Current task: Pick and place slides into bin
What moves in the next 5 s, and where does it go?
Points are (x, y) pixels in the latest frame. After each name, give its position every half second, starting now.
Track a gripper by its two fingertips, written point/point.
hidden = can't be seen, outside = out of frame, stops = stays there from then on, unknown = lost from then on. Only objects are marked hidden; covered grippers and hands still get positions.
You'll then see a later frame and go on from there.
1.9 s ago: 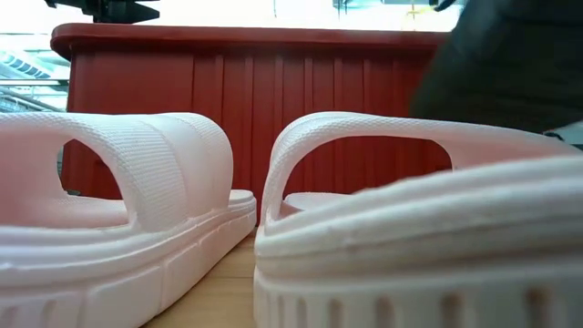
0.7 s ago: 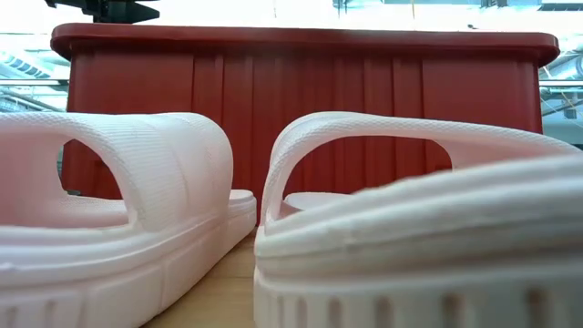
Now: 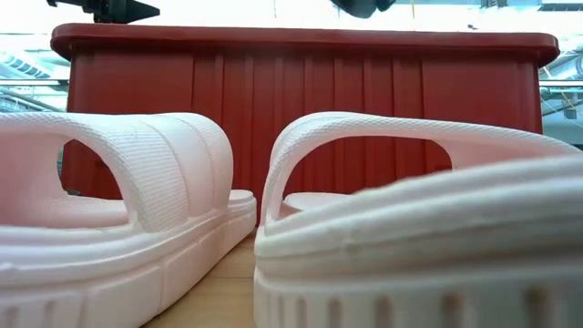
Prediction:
red plastic bin: (304, 126) (304, 126) (304, 126) (304, 126) (305, 126) (312, 126) (318, 126) stops
left gripper: (159, 12)/(153, 2) (156, 26)/(138, 19) (152, 39)/(123, 37) (151, 50)/(115, 50) (153, 56)/(117, 56) (149, 56)/(121, 56) stops
right gripper: (361, 16)/(383, 9) (371, 29)/(393, 25) (381, 42)/(404, 41) (393, 56)/(417, 56) (406, 69)/(433, 69) (419, 71)/(437, 71) stops

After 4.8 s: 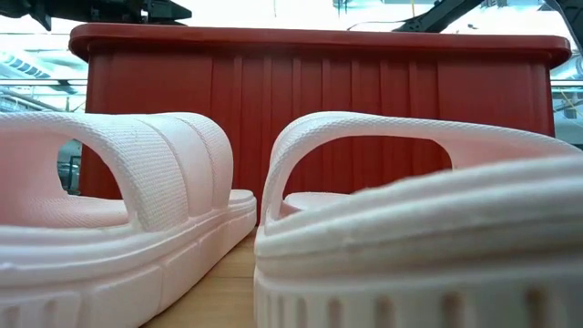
left gripper: (146, 56)/(126, 56) (144, 56)/(124, 56) (143, 56)/(123, 56) (141, 56)/(121, 56) (141, 55)/(117, 55) (141, 55)/(113, 55) (142, 55)/(108, 55) (145, 54)/(105, 54) (148, 45)/(108, 44) (150, 27)/(109, 23) outside
right gripper: (423, 71)/(437, 71) (426, 70)/(440, 70) (430, 69)/(445, 69) (435, 67)/(450, 67) (435, 64)/(453, 64) (432, 60)/(454, 60) (429, 56)/(455, 56) (392, 43)/(421, 43) (370, 30)/(394, 30) (357, 11)/(364, 14) outside

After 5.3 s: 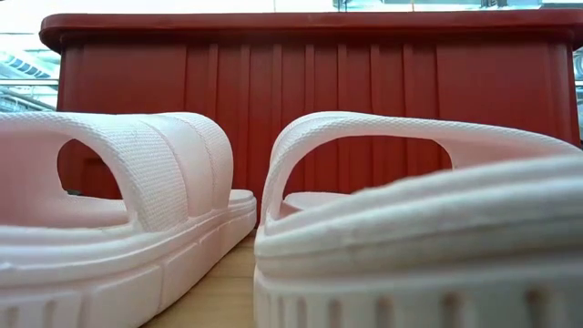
pale pink slide sandal: (419, 226) (419, 226) (419, 226) (419, 226) (419, 226) (419, 226) (419, 226) (418, 225) (412, 222) (407, 219) (363, 132)
right gripper: outside outside (364, 11)/(390, 14) outside outside (336, 53)/(381, 66) (354, 90)/(365, 86) (383, 110)/(358, 131) (384, 121)/(367, 146) (374, 128)/(365, 138) (366, 20)/(359, 33)

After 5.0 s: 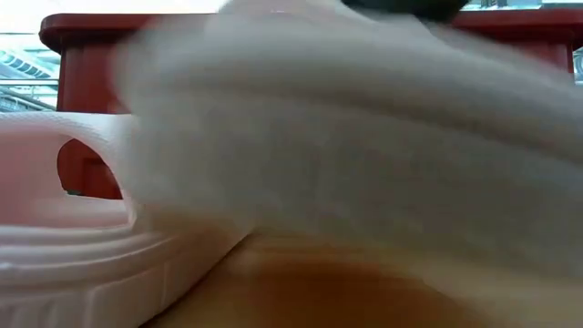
pale pink slide sandal: (363, 132) hidden hidden hidden hidden (342, 20) hidden hidden hidden hidden hidden
left gripper: outside outside outside outside outside (146, 16)/(114, 0) (157, 28)/(120, 20) (165, 40)/(124, 39) (163, 46)/(126, 46) (159, 46)/(128, 46) (155, 46)/(131, 46)
right gripper: (366, 20)/(359, 33) outside outside outside outside (357, 4)/(364, 15) (356, 23)/(373, 30) (371, 42)/(396, 44) (399, 52)/(426, 52) (412, 55)/(439, 55) (424, 55)/(445, 55)

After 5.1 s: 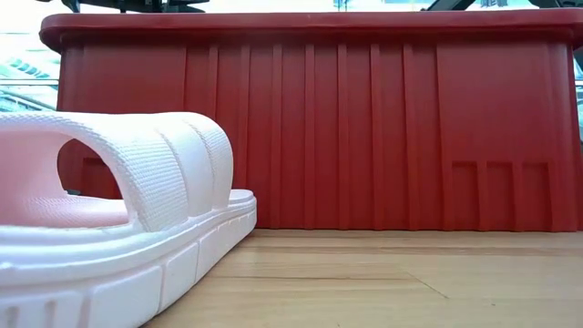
left gripper: (155, 46)/(132, 46) (155, 46)/(132, 46) (155, 46)/(132, 46) (155, 46)/(132, 46) (155, 46)/(132, 46) (155, 46)/(132, 46) (157, 37)/(129, 35) (160, 29)/(126, 25) (162, 22)/(123, 16) outside outside
right gripper: (426, 55)/(446, 55) (435, 55)/(452, 55) (435, 55)/(451, 55) (435, 55)/(451, 55) (437, 55)/(454, 55) (439, 55)/(455, 55) (397, 41)/(412, 42) (354, 27)/(368, 30) (321, 16)/(333, 20) outside outside

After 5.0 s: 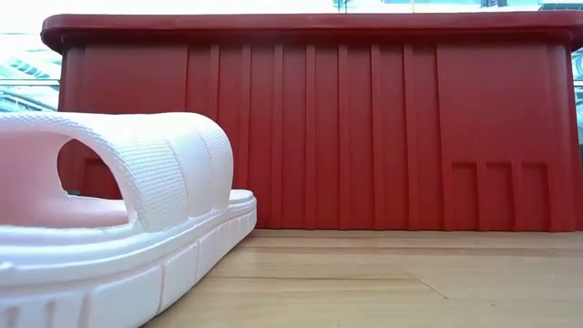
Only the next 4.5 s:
pale pink slide sandal: (115, 215) (115, 215) (115, 215) (115, 215) (115, 215) (115, 215) (113, 208) (112, 207) (117, 198) (118, 175)
right gripper: outside outside (312, 2)/(321, 10) (263, 15)/(275, 40) (214, 27)/(230, 70) (166, 40)/(185, 100) (124, 76)/(166, 123) (120, 43)/(162, 114) (139, 82)/(148, 102) (136, 45)/(145, 66)

